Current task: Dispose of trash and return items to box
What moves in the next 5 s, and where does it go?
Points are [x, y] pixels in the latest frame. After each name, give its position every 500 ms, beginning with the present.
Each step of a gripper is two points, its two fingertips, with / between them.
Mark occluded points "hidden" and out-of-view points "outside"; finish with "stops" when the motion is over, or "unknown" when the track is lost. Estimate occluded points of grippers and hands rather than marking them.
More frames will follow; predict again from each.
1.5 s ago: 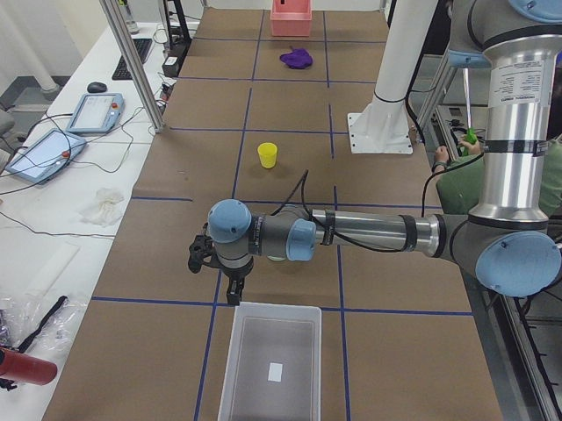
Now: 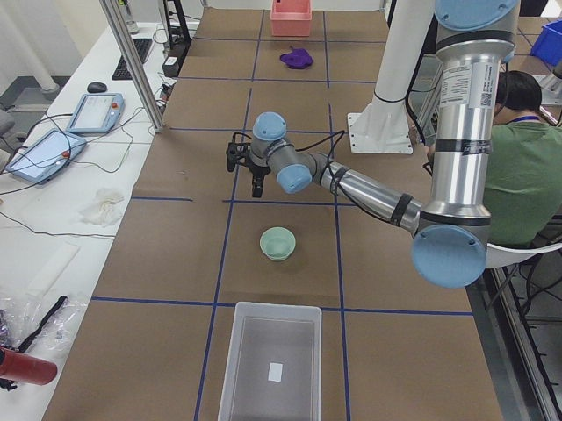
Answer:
yellow cup: hidden hidden hidden [268, 155] [267, 155] [262, 151] [249, 141] [230, 157] [208, 186] [193, 215] [200, 240]
robot's left gripper: [254, 196]/[256, 172] [269, 168]/[269, 149] [269, 164]/[270, 147] [267, 169]/[268, 152] [266, 167]/[267, 158] [267, 156]/[267, 156] [252, 145]/[252, 144] [225, 156]/[225, 155] [199, 188]/[199, 187] [180, 218]/[181, 218] [175, 242]/[176, 242]
robot's right gripper: [279, 4]/outside [279, 5]/[279, 0] [279, 6]/[279, 0] [279, 6]/[279, 1] [279, 5]/[278, 0] [278, 6]/[278, 1] [274, 21]/[275, 15] [280, 46]/[282, 40] [290, 61]/[292, 53] [296, 62]/[298, 55] [297, 59]/[297, 58]

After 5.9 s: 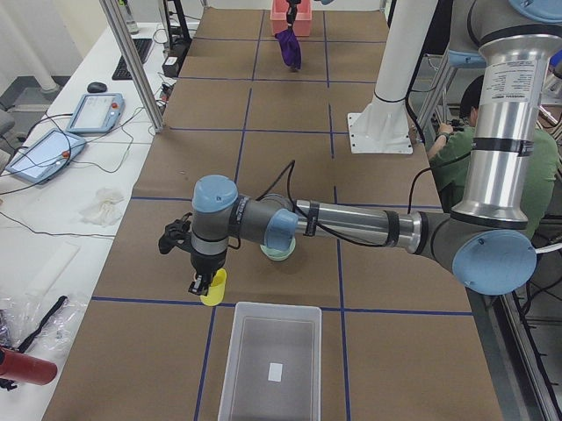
yellow cup: [213, 287] [236, 303] [259, 320] [270, 330] [272, 334] stops
purple cloth: [289, 48] [286, 35] [283, 22] [282, 15] [284, 12] [285, 10] [285, 8] [285, 10] [285, 11] stops
robot's left gripper: [203, 293]/[204, 292] [236, 316]/[237, 315] [260, 331]/[261, 330] [268, 336]/[268, 334] [258, 338]/[264, 313] [232, 290]/[242, 261] [237, 243]/[244, 217] [243, 244]/[250, 219] [245, 251]/[251, 226] [257, 266]/[263, 241] [270, 269]/[275, 245]
robot's right gripper: [290, 34]/[290, 34] [285, 15]/[285, 15] outside outside outside outside outside outside outside outside outside

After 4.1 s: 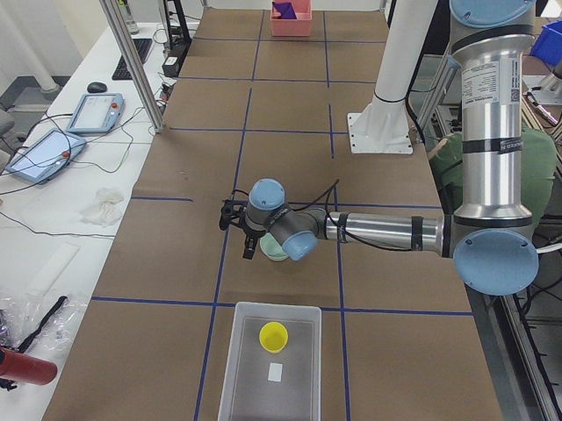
pale green bowl: [278, 244] [278, 244] [278, 244] [279, 240] [280, 235] [277, 244] [270, 261] [263, 281] [262, 328] [263, 369] [269, 386]
robot's left gripper: [247, 254]/[253, 230] [261, 267]/[266, 243] [271, 269]/[277, 246] [274, 266]/[277, 251] [275, 251]/[275, 250] [282, 243]/[282, 242] [272, 259]/[273, 258] [256, 296]/[256, 295] [248, 347]/[249, 346] [269, 409]/[269, 408] outside
robot's right gripper: outside outside outside outside outside [281, 1]/outside [285, 9]/[284, 0] stops

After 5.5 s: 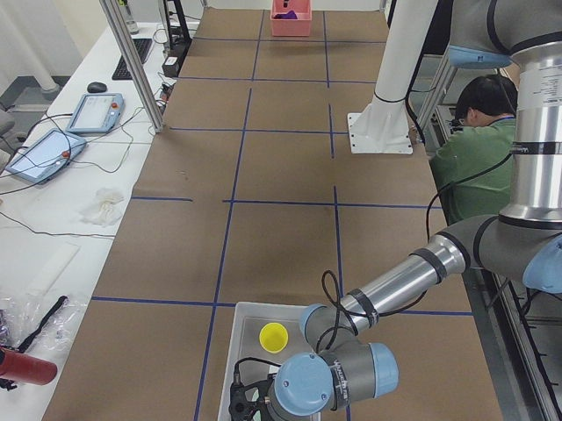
robot's left gripper: outside/[270, 411] outside/[254, 380] [227, 372]/[237, 331] [223, 313]/[233, 281] [236, 292]/[242, 261] [241, 293]/[246, 262] [242, 298]/[247, 267] [243, 301]/[247, 270] stops

